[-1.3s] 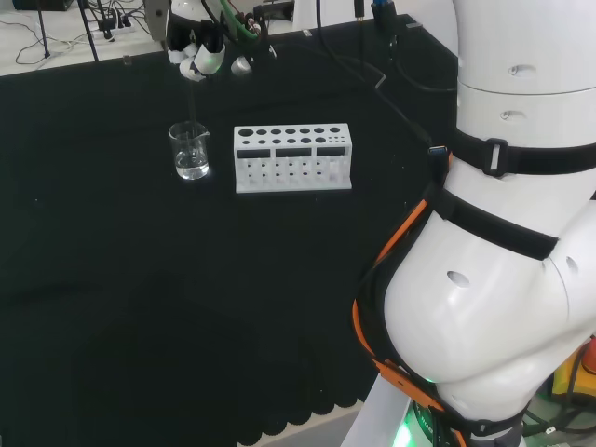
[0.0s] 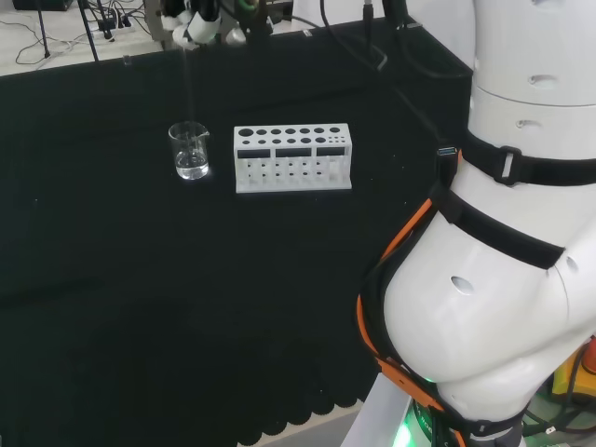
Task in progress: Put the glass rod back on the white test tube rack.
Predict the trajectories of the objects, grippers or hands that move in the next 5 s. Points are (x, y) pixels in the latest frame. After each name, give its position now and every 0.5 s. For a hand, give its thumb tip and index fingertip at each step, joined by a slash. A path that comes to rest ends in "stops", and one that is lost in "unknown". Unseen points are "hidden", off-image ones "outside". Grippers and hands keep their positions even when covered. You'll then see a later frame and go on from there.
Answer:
glass rod: (189, 87) (211, 58) (240, 40) (274, 33) (317, 34) (351, 34) (363, 42) (355, 55) (343, 64) (339, 70) (340, 76)
five-fingered robot hand: (183, 42)/(183, 26) (207, 13)/(207, 4) (239, 1)/(239, 0) (276, 0)/(277, 0) (320, 0)/(321, 0) (355, 0)/(355, 0) (367, 4)/(365, 0) (359, 14)/(356, 2) (348, 22)/(345, 8) (344, 28)/(342, 14) (344, 34)/(343, 20)

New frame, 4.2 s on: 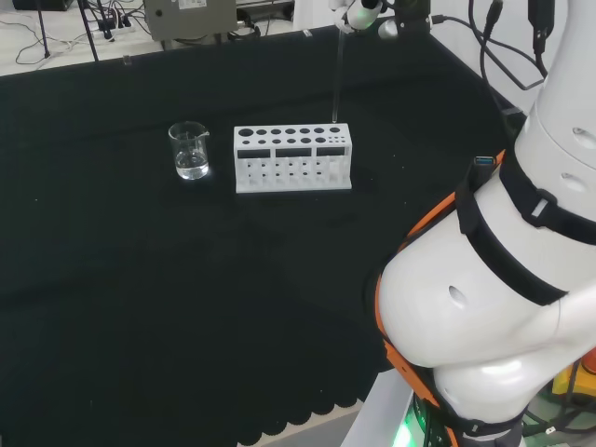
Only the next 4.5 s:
glass rod: (339, 67) (340, 72) (341, 78) (341, 87) (340, 98) (338, 110) (338, 115) (336, 116) (332, 116) (331, 116)
five-fingered robot hand: (344, 25)/(341, 11) (344, 31)/(342, 17) (344, 36)/(343, 22) (344, 45)/(343, 31) (344, 56)/(343, 42) (341, 68)/(340, 54) (342, 74)/(340, 60) (349, 73)/(346, 55) (356, 72)/(353, 49) (360, 71)/(357, 45)

